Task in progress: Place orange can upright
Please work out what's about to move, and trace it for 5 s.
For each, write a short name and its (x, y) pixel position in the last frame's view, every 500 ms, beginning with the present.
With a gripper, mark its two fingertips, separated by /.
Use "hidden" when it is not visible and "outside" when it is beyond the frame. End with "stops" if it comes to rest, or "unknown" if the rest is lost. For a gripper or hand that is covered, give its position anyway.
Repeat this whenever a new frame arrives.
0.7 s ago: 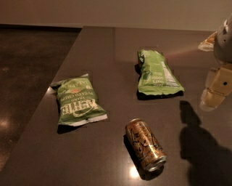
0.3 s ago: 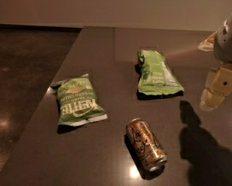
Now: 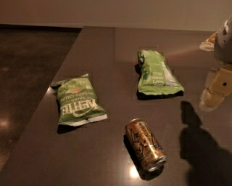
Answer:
orange soda can: (146, 145) (146, 145) (146, 145) (146, 145) (146, 145) (146, 145) (147, 144) (148, 142) (146, 130) (143, 116) (142, 108)
robot gripper: (206, 109)/(201, 48) (182, 119)/(188, 58) (159, 126)/(174, 68) (136, 132)/(160, 81) (124, 139)/(156, 97) (121, 145)/(158, 110) (126, 147)/(155, 123) (130, 146)/(150, 130) (129, 134)/(146, 117) (126, 121)/(142, 103) (126, 112)/(140, 95)

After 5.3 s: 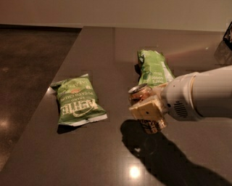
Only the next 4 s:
orange soda can: (148, 108) (153, 113) (152, 117) (148, 112) (147, 110) (151, 111) (155, 112) (159, 110) (161, 109)
robot gripper: (132, 111)/(144, 94) (139, 116)/(149, 99) (138, 119)/(149, 102) (136, 118)/(148, 97) (136, 120)/(149, 94) (140, 120)/(153, 94) (144, 120)/(157, 95) (147, 119)/(162, 94) (149, 118)/(167, 92)

